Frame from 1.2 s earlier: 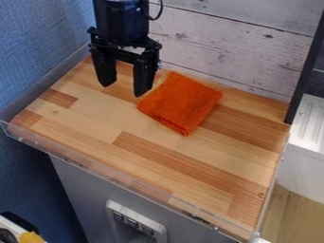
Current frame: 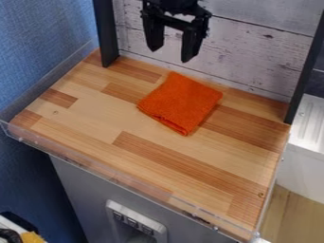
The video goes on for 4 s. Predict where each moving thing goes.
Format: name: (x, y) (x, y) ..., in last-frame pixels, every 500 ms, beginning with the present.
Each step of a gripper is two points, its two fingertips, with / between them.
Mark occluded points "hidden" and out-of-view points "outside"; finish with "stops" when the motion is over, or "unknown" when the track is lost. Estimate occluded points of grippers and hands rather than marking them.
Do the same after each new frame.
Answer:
orange folded cloth: (180, 103) (180, 103) (180, 103) (180, 103) (180, 104) (179, 105) (186, 112) (194, 119) (199, 124)
black robot gripper: (155, 50)/(187, 61) (169, 65)/(183, 70) (175, 81)/(180, 82) (172, 99)/(177, 100) (170, 113)/(174, 114) (169, 121)/(173, 123) (176, 124)/(183, 126) (185, 126)/(195, 129) (190, 127)/(202, 131)

